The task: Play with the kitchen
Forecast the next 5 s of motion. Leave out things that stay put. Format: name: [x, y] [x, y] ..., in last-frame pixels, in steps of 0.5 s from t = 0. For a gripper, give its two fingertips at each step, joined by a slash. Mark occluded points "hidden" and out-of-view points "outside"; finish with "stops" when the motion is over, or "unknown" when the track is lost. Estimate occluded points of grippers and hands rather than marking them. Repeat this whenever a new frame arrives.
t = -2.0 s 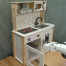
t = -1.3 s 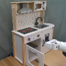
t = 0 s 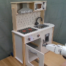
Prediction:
gripper: [44, 45]/[46, 44] [42, 47]/[44, 46] [41, 48]/[43, 48] [40, 51]/[41, 51] [39, 54]/[40, 54] [37, 57]/[38, 57] [35, 60]/[37, 60] [35, 60]/[36, 61] [35, 58]/[37, 60] [36, 57]/[37, 60] [37, 55]/[38, 60]

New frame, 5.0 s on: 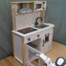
white oven door with window: [34, 59] [35, 58] [36, 58] [36, 57] [37, 56] [37, 54] [36, 53] [36, 53] [36, 52] [35, 51] [34, 51]
gripper: [37, 55]/[38, 60] [38, 56]/[39, 60] [41, 57]/[41, 61] [42, 54]/[43, 59] [43, 51]/[44, 56] [44, 47]/[45, 52] [45, 45]/[45, 49] [42, 44]/[43, 49] [40, 45]/[42, 50] [39, 45]/[40, 50] [38, 44]/[39, 49]

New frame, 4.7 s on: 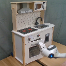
white oven door with window: [34, 51] [34, 51] [33, 51] stops
gripper: [38, 45]/[40, 49] [38, 45]/[39, 49] [40, 45]/[41, 50] [40, 45]/[42, 49] [41, 44]/[42, 48] [42, 43]/[44, 47] [42, 41]/[44, 44] [42, 40]/[44, 43] [42, 40]/[45, 42] [42, 40]/[45, 41] [42, 40]/[46, 40]

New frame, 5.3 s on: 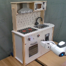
gripper: [41, 40]/[46, 40] [41, 40]/[46, 39] [42, 39]/[46, 37] [42, 38]/[46, 36] [42, 38]/[46, 36] [41, 38]/[45, 36] [40, 37]/[44, 36] [38, 37]/[42, 35] [36, 36]/[40, 35] [37, 36]/[38, 35] [38, 36]/[38, 36]

